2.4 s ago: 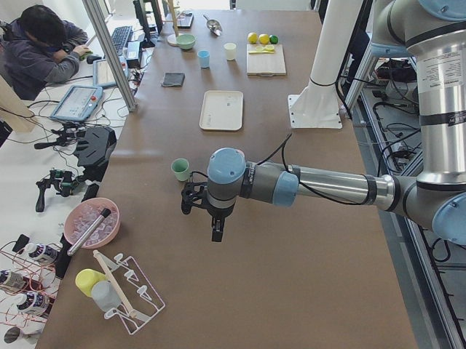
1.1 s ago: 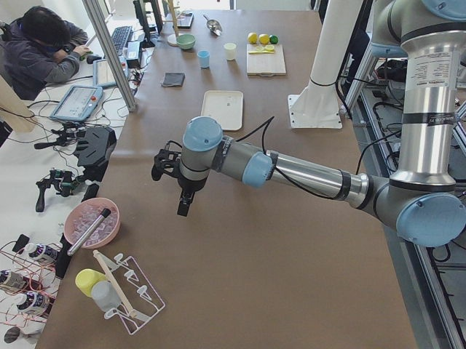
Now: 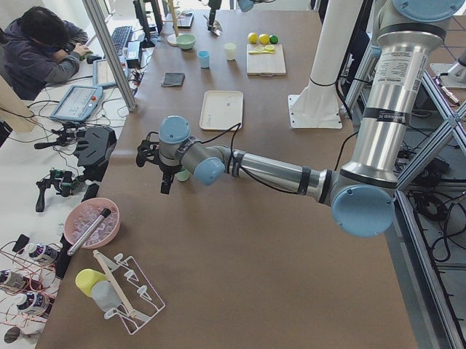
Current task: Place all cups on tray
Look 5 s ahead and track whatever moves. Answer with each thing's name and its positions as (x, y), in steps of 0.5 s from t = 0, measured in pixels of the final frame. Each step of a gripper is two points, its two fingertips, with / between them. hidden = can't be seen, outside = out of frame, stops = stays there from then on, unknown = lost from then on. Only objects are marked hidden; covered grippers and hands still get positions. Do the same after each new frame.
green cup: (181, 169) (181, 169) (181, 169) (184, 162) (191, 143) (198, 125) (203, 117) (206, 117) (209, 118) stops
robot's left gripper: (166, 190)/(172, 169) (171, 184)/(175, 166) (176, 183)/(179, 169) (182, 178)/(183, 173) (180, 161)/(180, 161) (192, 132)/(192, 131) (209, 121)/(209, 121) (210, 121)/(210, 120) (196, 120)/(197, 107) (188, 134)/(191, 117) (187, 135)/(191, 119)
robot's right gripper: (209, 31)/(210, 25) (210, 40)/(211, 33) (210, 41)/(211, 34) (210, 41)/(211, 34) (211, 41)/(211, 34) (209, 38)/(209, 31) (208, 38)/(207, 31) (209, 36)/(208, 30) (215, 32)/(214, 26) (224, 36)/(223, 30) (227, 44)/(227, 37)

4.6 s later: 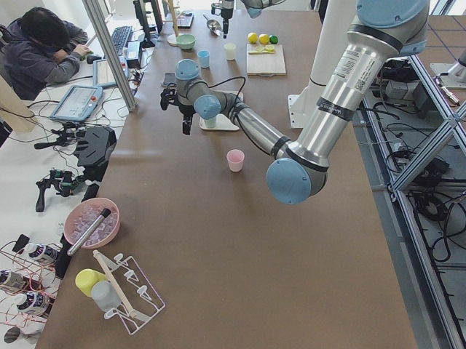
pale yellow cup: (230, 51) (230, 51) (230, 51) (227, 53) (228, 61) (231, 76) (234, 91) (234, 91) (234, 91) (234, 91) hidden
pink cup: (235, 160) (235, 160) (235, 160) (235, 160) (235, 160) (235, 160) (235, 160) (235, 160) (235, 160) (235, 160) (234, 147)
robot's left gripper: (188, 134)/(191, 118) (187, 135)/(191, 119) (187, 135)/(191, 119) (187, 136)/(191, 119) (188, 142)/(191, 126) (190, 151)/(194, 133) (191, 152)/(195, 134) (200, 159)/(204, 141) (221, 166)/(222, 148) (230, 170)/(230, 155) (236, 173)/(236, 160)
robot's right gripper: (225, 39)/(224, 32) (228, 45)/(227, 38) (230, 48)/(229, 44) (229, 47)/(229, 47) (225, 55)/(225, 55) (231, 73)/(231, 73) (234, 83)/(235, 82) (226, 78)/(228, 72) (208, 55)/(211, 47) (199, 41)/(200, 33) (199, 38)/(200, 31)

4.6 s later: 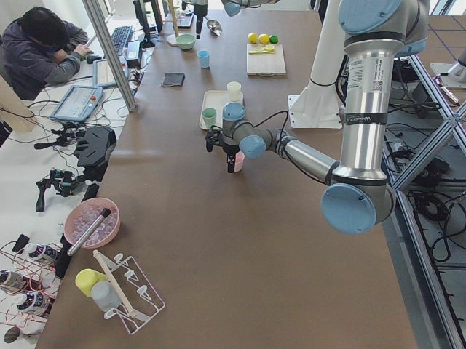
pink cup: (235, 160) (234, 144) (233, 129) (232, 115) (232, 114) (232, 114) (232, 114) (232, 114) hidden hidden (232, 114)
blue cup: (204, 59) (204, 59) (204, 59) (204, 59) (204, 59) (204, 59) (204, 61) (205, 65) (210, 78) (213, 90) (212, 92)
robot's left gripper: (230, 172)/(231, 157) (237, 171)/(237, 161) (238, 149)/(238, 148) (233, 118)/(233, 118) (232, 115)/(232, 114) (228, 111)/(227, 103) (209, 113)/(210, 98) (201, 132)/(203, 117) (192, 160)/(198, 144) (188, 171)/(194, 154) (168, 206)/(177, 186)
robot's right gripper: (198, 39)/(200, 32) (200, 39)/(200, 31) (198, 44)/(198, 36) (197, 47)/(197, 40) (199, 51)/(199, 44) (203, 55)/(203, 47) (205, 59)/(206, 57) (204, 63)/(204, 63) (210, 78)/(210, 78) (214, 88)/(214, 87) (209, 85)/(212, 79)

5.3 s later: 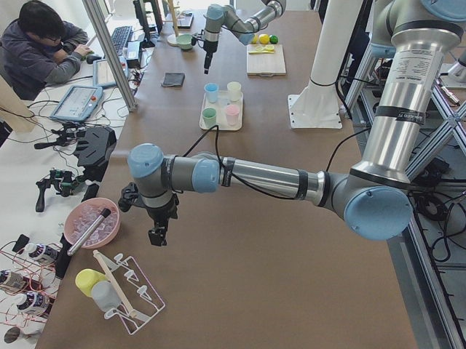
robot's left gripper: (165, 244)/(175, 220) (179, 274)/(187, 247) (180, 263)/(182, 235) (184, 257)/(185, 230) (191, 261)/(192, 234) (197, 263)/(197, 236) (196, 253)/(199, 227) (198, 254)/(203, 228) stops
robot's right gripper: (206, 74)/(208, 66) (201, 46)/(202, 39) (209, 18)/(207, 12) (224, 2)/outside (230, 3)/outside stops

